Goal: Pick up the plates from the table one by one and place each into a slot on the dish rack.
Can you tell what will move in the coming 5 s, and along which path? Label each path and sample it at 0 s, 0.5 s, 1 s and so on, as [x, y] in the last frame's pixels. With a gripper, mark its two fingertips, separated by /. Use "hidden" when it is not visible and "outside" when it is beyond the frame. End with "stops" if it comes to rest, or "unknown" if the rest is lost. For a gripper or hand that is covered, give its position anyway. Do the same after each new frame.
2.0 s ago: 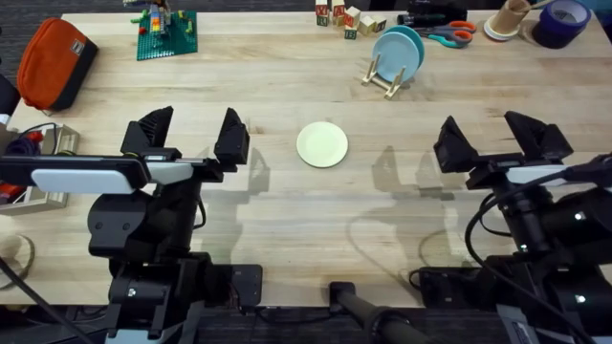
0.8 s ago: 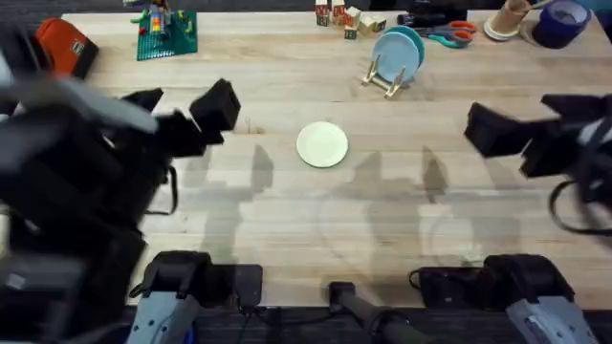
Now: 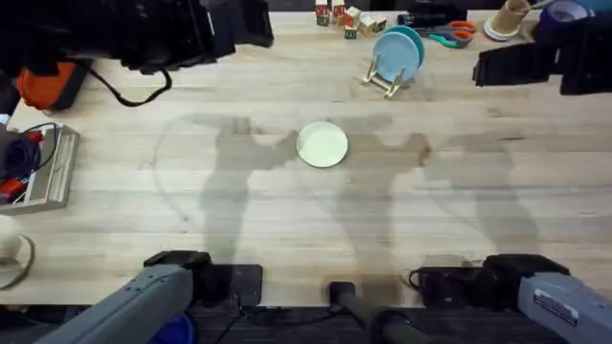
robot's left gripper: [215, 55]/[263, 37] [252, 86]/[292, 63] [266, 83]/[283, 73] [295, 91]/[295, 91] [293, 93]/[293, 93] [298, 105]/[298, 105] [300, 119]/[300, 119] [301, 130]/[301, 130] [303, 133]/[303, 133] [310, 148]/[311, 148] [312, 150]/[312, 150]

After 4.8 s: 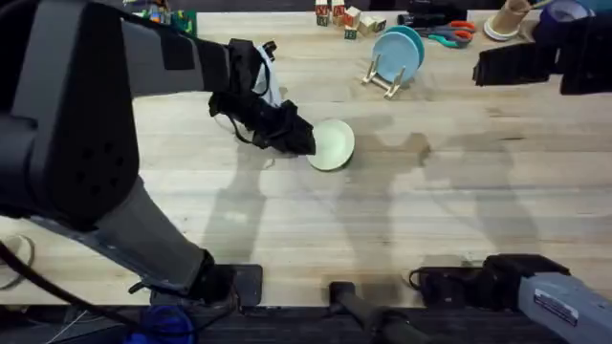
robot's right gripper: [482, 73]/[544, 68] [482, 73]/[544, 68] [445, 86]/[492, 87] [418, 94]/[454, 103] [367, 128]/[399, 133] [340, 144]/[370, 150] [331, 145]/[360, 155] [324, 142]/[350, 152] [334, 145]/[343, 149] [339, 147]/[340, 147] [339, 147]/[339, 147]

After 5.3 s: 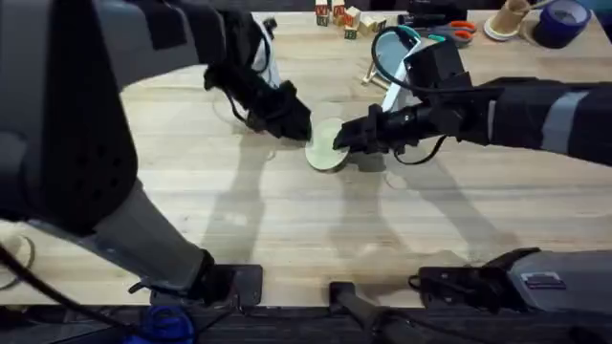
pale yellow plate: [328, 143] [325, 133] [323, 101] [333, 70] [343, 54] [370, 20] [413, 0] [483, 0] [480, 0] hidden hidden
robot's left gripper: [307, 136]/[307, 136] [279, 121]/[280, 121] [233, 112]/[233, 112] [208, 105]/[236, 101] [194, 107]/[249, 99] stops
robot's right gripper: [339, 146]/[339, 146] [335, 138]/[336, 138] [335, 107]/[335, 107] [344, 68]/[344, 68] [355, 59]/[355, 59] [383, 8]/[383, 8] outside outside outside outside outside

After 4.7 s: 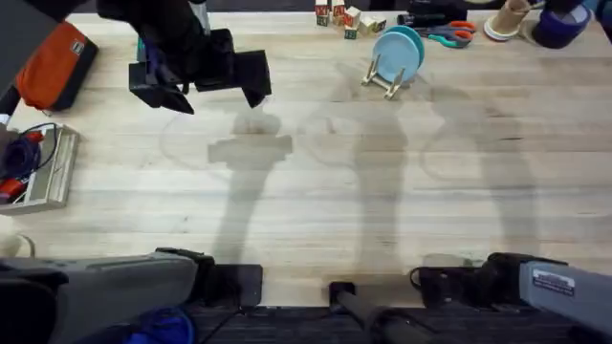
pale yellow plate: hidden [432, 0] [420, 7] [408, 16] [404, 28] [401, 38] [396, 45] [390, 52] [385, 50] [380, 47] [378, 47]
wooden dish rack: [390, 72] [390, 72] [390, 72] [390, 72] [390, 72] [389, 71] [386, 69] [383, 67] [380, 65] stops
light blue plate: [395, 56] [395, 56] [395, 56] [395, 56] [395, 56] [394, 56] [391, 54] [388, 52] hidden [383, 48] [383, 48]
teal plate: [401, 50] [401, 50] [401, 50] [401, 50] [401, 50] [400, 49] [396, 47] [393, 45] stops
robot's right gripper: outside outside outside [422, 16]/[422, 16] [417, 30]/[418, 30] [415, 38]/[415, 38] [409, 53]/[409, 52] [406, 54]/[406, 54] [395, 50]/[395, 50] [389, 45]/[389, 45] [389, 46]/[389, 46]

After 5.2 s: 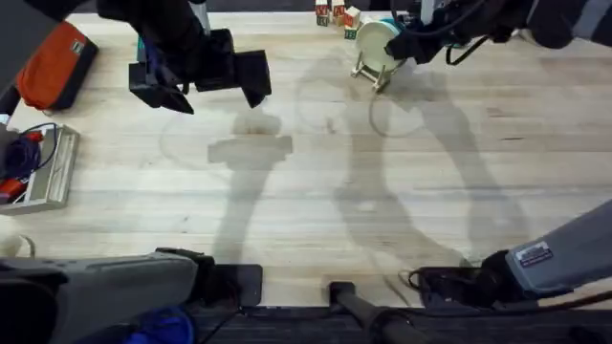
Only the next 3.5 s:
robot's right gripper: [389, 46]/[389, 46] [389, 48]/[389, 47] [387, 50]/[391, 45] [387, 43]/[392, 38] [398, 12]/[405, 4] outside [402, 15]/outside [469, 51]/[533, 28]

